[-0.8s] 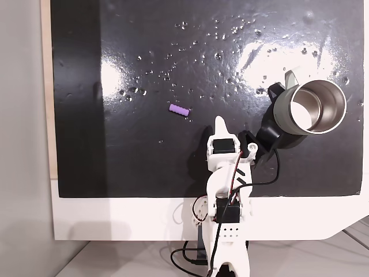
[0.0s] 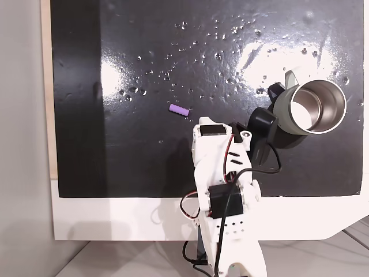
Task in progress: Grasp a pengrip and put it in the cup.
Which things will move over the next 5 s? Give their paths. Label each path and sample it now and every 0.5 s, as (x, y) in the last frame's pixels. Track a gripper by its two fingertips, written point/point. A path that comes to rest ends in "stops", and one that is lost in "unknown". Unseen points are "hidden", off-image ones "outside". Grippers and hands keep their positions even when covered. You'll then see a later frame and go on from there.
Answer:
purple pen grip: (179, 110) hidden hidden hidden hidden hidden hidden hidden (321, 112) (326, 105) (308, 102)
gripper: (205, 120)/(205, 120) (188, 115)/(195, 96) (180, 117)/(189, 95) (180, 119)/(188, 97) (179, 115)/(184, 102) (179, 114)/(179, 114) (203, 105)/(204, 104) (275, 116)/(276, 115) (328, 105)/(329, 105) (335, 105)/(347, 88) (334, 105)/(356, 75)

